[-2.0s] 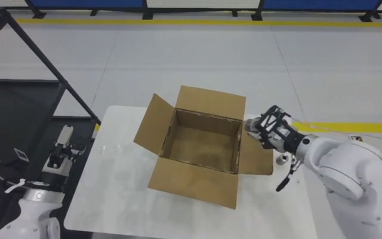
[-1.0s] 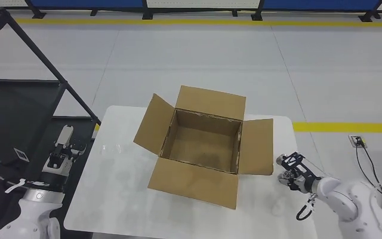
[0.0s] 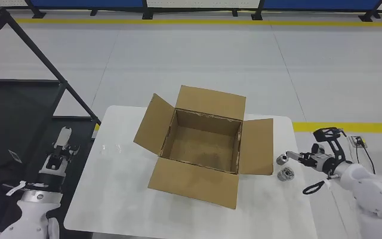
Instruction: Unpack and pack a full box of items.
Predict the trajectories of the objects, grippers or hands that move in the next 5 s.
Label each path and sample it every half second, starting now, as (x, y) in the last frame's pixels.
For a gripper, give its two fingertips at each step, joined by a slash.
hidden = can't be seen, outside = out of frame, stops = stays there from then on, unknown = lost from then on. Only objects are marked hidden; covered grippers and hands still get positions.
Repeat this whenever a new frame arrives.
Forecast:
cardboard box: (202, 145) (202, 145) (201, 146) (198, 148) (195, 150) stops
large metal cylinder: (286, 174) (286, 174) (286, 174) (286, 174) (286, 174) (286, 174) (286, 174) (286, 174) (286, 174) (287, 167) (289, 154)
robot's left gripper: (70, 141)/(67, 128) (70, 150)/(80, 145) (94, 135)/(115, 133) (87, 140)/(105, 137) (80, 140)/(97, 137) (79, 143)/(95, 140) (82, 138)/(98, 136) stops
robot's right gripper: (286, 153)/(315, 148) (279, 149)/(302, 144) (268, 130)/(276, 139) (259, 131)/(261, 132) (253, 133)/(253, 133) (249, 129)/(252, 130) (294, 145)/(308, 137) (299, 171)/(319, 157) (285, 185)/(306, 167) (275, 180)/(297, 167) (287, 165)/(296, 161)

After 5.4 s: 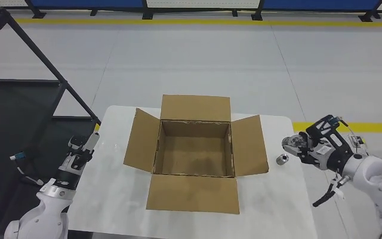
large metal cylinder: (291, 143) (237, 146) (204, 147) (201, 149) (197, 150) (193, 151) stops
robot's right gripper: (285, 146)/(296, 138) (210, 153)/(219, 142) (197, 152)/(206, 141) (184, 156)/(192, 146) (179, 155)/(187, 147) (180, 157)/(194, 146) (171, 150)/(192, 130) (170, 147)/(191, 124) (239, 146)/(279, 133) (270, 163)/(305, 162) (268, 156)/(296, 158)

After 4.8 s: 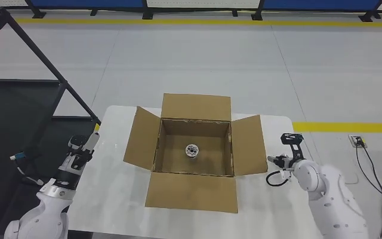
small metal cylinder: (282, 160) (286, 147) (289, 134) (226, 128) (205, 144) (205, 149) stops
robot's left gripper: (82, 137)/(97, 135) (82, 137)/(97, 135) (82, 137)/(97, 135) (82, 137)/(97, 135) (82, 137)/(97, 135) (82, 137)/(97, 135) (82, 137)/(97, 135) (87, 140)/(104, 138) (108, 147)/(129, 150) (135, 149)/(157, 160) (159, 148)/(181, 164)
robot's right gripper: (267, 157)/(298, 158) (276, 156)/(286, 157) (289, 134)/(296, 134) (218, 128)/(224, 123) (197, 148)/(201, 143) (204, 151)/(208, 146) (200, 154)/(211, 143) (189, 148)/(214, 128) (190, 149)/(216, 128) (223, 129)/(241, 119) (269, 131)/(273, 132)

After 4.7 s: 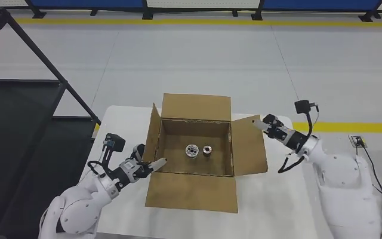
robot's left gripper: (145, 147)/(167, 161) (161, 148)/(184, 162) (165, 149)/(187, 161) (160, 150)/(182, 160) (160, 150)/(182, 158) (158, 147)/(180, 155) (126, 159)/(142, 174) (130, 169)/(144, 185) (140, 192)/(149, 206) (140, 192)/(149, 206) (145, 196)/(156, 212)
robot's right gripper: (253, 122)/(265, 119) (258, 136)/(263, 137) (227, 142)/(228, 136) (204, 143)/(211, 138) (198, 143)/(207, 139) (199, 140)/(207, 136) (205, 134)/(212, 126) (218, 104)/(227, 104) (221, 100)/(233, 107) (221, 100)/(233, 107) (223, 96)/(238, 104)

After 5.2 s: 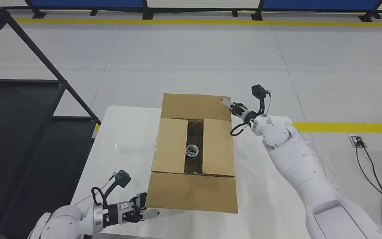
robot's left gripper: (148, 198)/(158, 214) (153, 191)/(160, 209) (151, 164)/(166, 175) (159, 156)/(180, 164) (163, 153)/(185, 161) (132, 142)/(149, 144) (124, 148)/(139, 148) (129, 164)/(134, 145) (140, 158)/(140, 136) (135, 146)/(129, 125) (117, 131)/(108, 112)
robot's right gripper: (221, 99)/(237, 107) (224, 99)/(232, 108) (229, 97)/(230, 103) (216, 103)/(221, 117) (210, 123)/(218, 135) (214, 130)/(219, 141) stops

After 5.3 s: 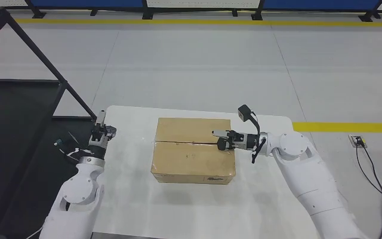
clear tape strip: (109, 137) (106, 130) (113, 124) (147, 130) (157, 132) (167, 135) (177, 137) (182, 139) (187, 141) (191, 141) (192, 142)
robot's left gripper: (109, 128)/(102, 110) (104, 120)/(98, 104) (112, 111)/(113, 96) (140, 108)/(154, 97) (169, 108)/(191, 103) (189, 117)/(217, 118) (200, 119)/(230, 121) (211, 121)/(242, 126) (220, 123)/(253, 129) (228, 123)/(262, 130) (234, 124)/(270, 132)
robot's right gripper: (213, 131)/(219, 142) (217, 129)/(223, 141) (223, 130)/(227, 142) (238, 127)/(238, 139) (251, 132)/(248, 144) (256, 135)/(251, 147) (260, 137)/(254, 149) (263, 139)/(257, 151) (268, 141)/(260, 152) (272, 143)/(263, 154) (275, 144)/(265, 155)

